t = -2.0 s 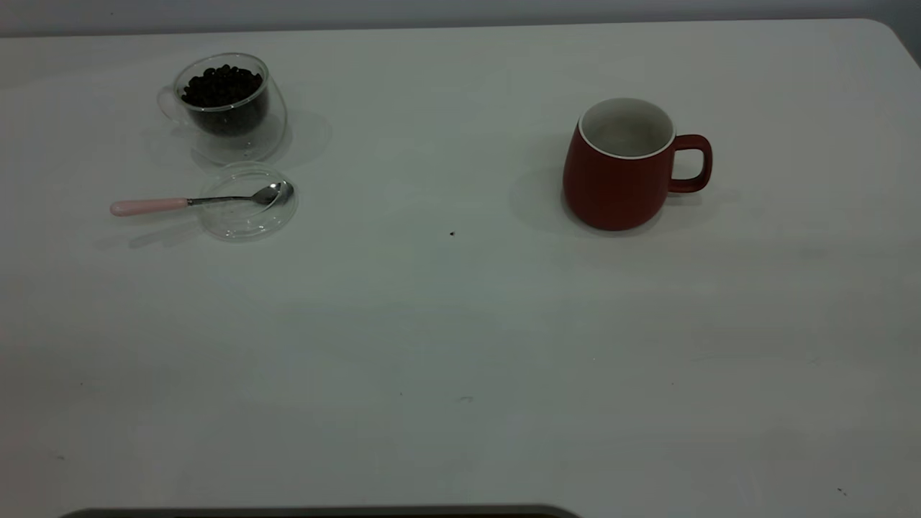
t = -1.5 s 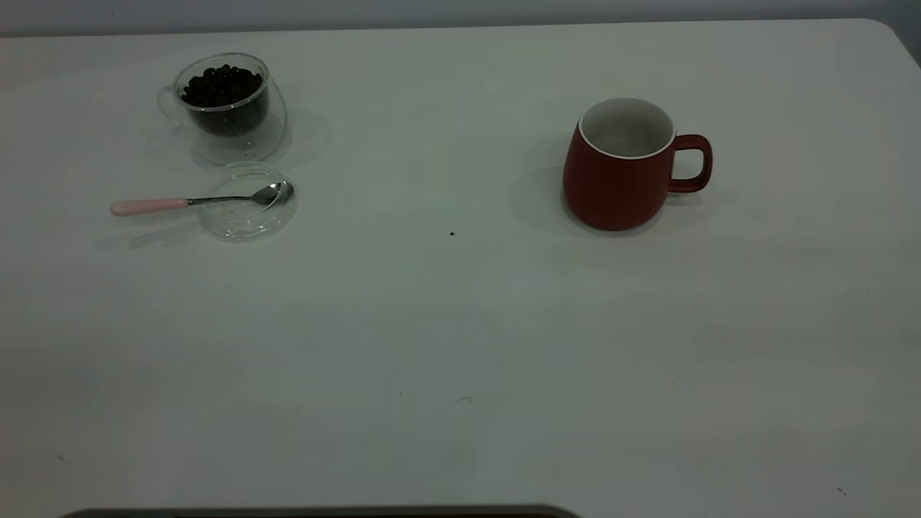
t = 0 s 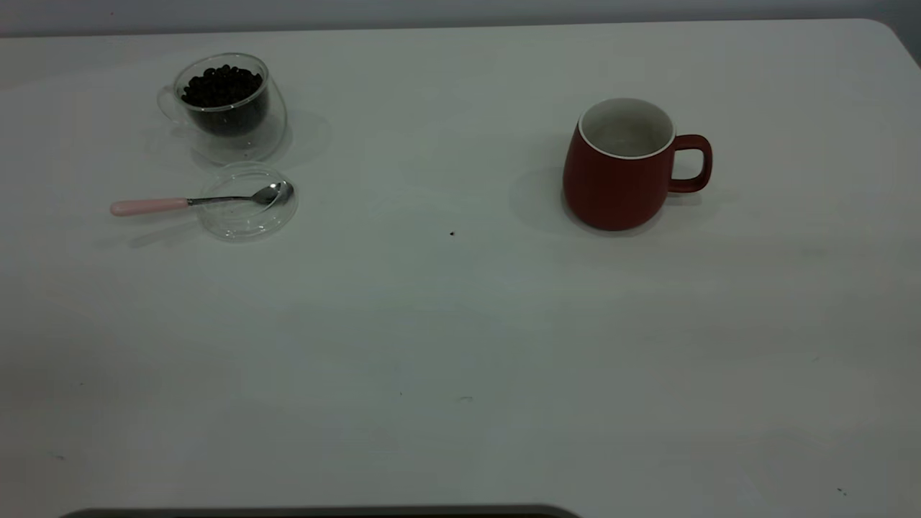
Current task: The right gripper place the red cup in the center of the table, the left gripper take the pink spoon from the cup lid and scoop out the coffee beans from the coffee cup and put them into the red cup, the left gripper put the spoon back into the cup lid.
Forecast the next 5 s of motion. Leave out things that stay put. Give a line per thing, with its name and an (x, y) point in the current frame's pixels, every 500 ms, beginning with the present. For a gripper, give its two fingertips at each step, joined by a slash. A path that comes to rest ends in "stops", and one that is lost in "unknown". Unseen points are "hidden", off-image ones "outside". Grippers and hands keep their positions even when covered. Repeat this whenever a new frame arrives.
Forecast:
red cup: (630, 164) (630, 164) (630, 164) (616, 161) (593, 157) (570, 152) (489, 149) (449, 149) stops
robot's right gripper: outside outside (853, 37)/(897, 11) (711, 109)/(726, 69) (685, 161)/(700, 127) (624, 177)/(639, 142) (505, 164)/(520, 126) (524, 74)/(551, 45) (825, 138)/(893, 132) outside outside

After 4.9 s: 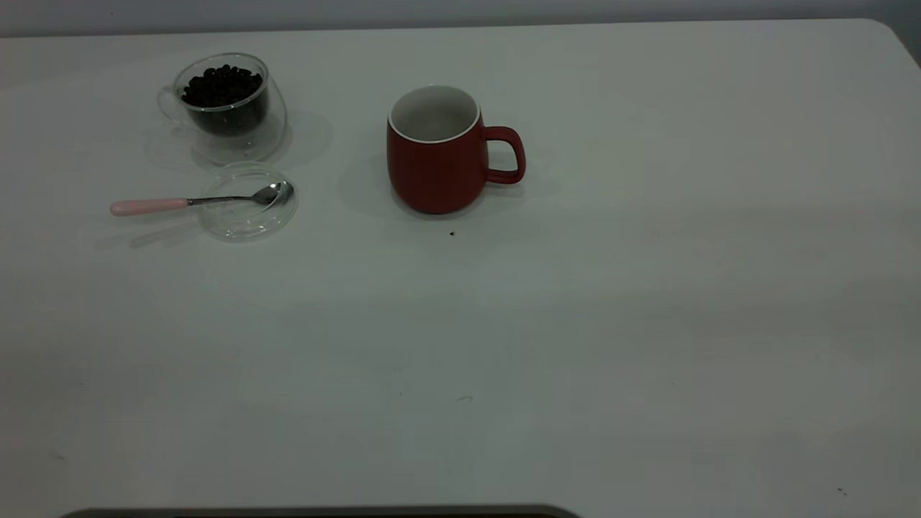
robot's left gripper: outside outside outside outside outside outside outside outside/(0, 171) (31, 203)/(55, 169) (50, 222)/(77, 185) (82, 234)/(106, 197)

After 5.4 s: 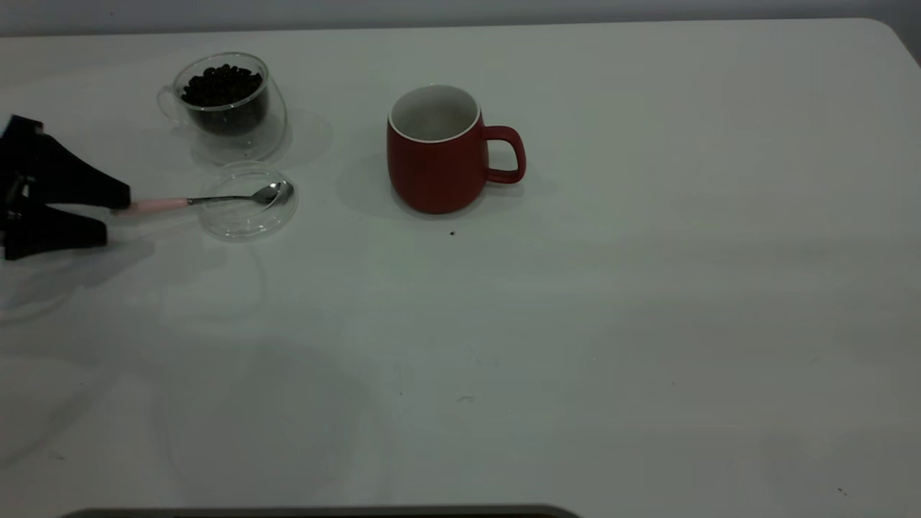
pink-handled spoon: (203, 200) (203, 200) (203, 200) (204, 189) (193, 187) (180, 164) (136, 58) (125, 51) (145, 84) (157, 96) (158, 98)
robot's left gripper: (102, 235)/(126, 199) (139, 222)/(163, 187) (147, 226)/(162, 203) (159, 207)/(163, 198) (146, 181)/(150, 172) (118, 173)/(122, 164) (65, 31)/(69, 21) (72, 64)/(77, 55) (102, 100)/(106, 91) (114, 110)/(117, 101) (116, 110)/(119, 100)

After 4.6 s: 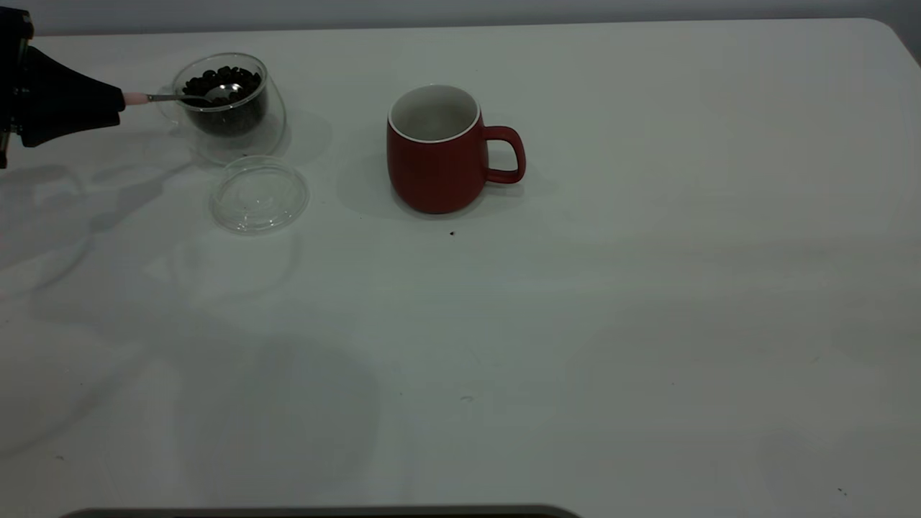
pink-handled spoon: (158, 96) (158, 98) (155, 92) (135, 75) (137, 56) (151, 53) (214, 63) (283, 74) (346, 85) (347, 84) (355, 87)
robot's left gripper: (114, 111)/(118, 102) (116, 110)/(119, 99) (118, 108)/(121, 97) (80, 93)/(80, 81) (83, 75)/(82, 63) (92, 74)/(91, 62) (187, 77)/(187, 65) (279, 87)/(281, 76) (303, 95)/(306, 86) (302, 93)/(306, 88) (306, 103)/(309, 100)

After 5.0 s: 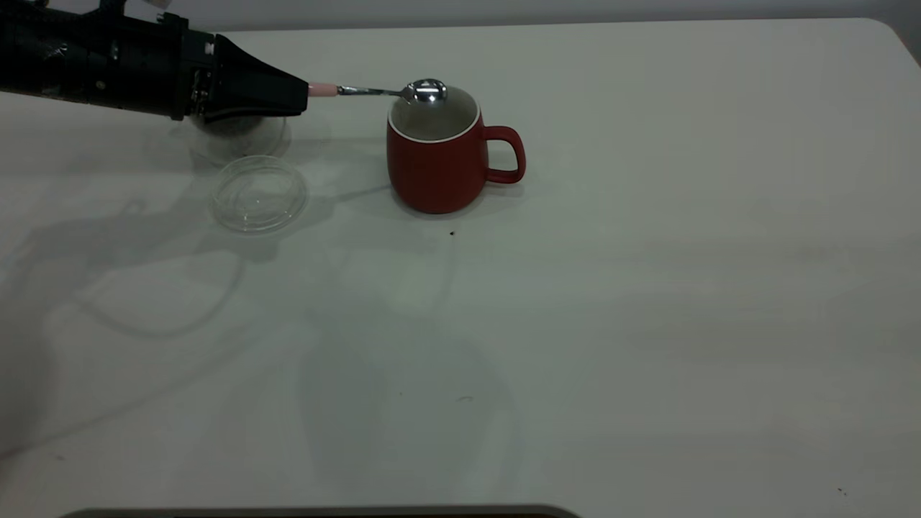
pink-handled spoon: (355, 91) (350, 53) hidden (90, 67) (152, 131) (210, 183) (218, 187) (221, 196) stops
robot's left gripper: (305, 101)/(309, 98) (276, 34)/(279, 30) outside (9, 98)/(12, 89) (113, 181)/(116, 173) (167, 193)/(172, 186) (171, 199)/(175, 192) (160, 219)/(174, 203) (123, 195)/(141, 172) outside outside

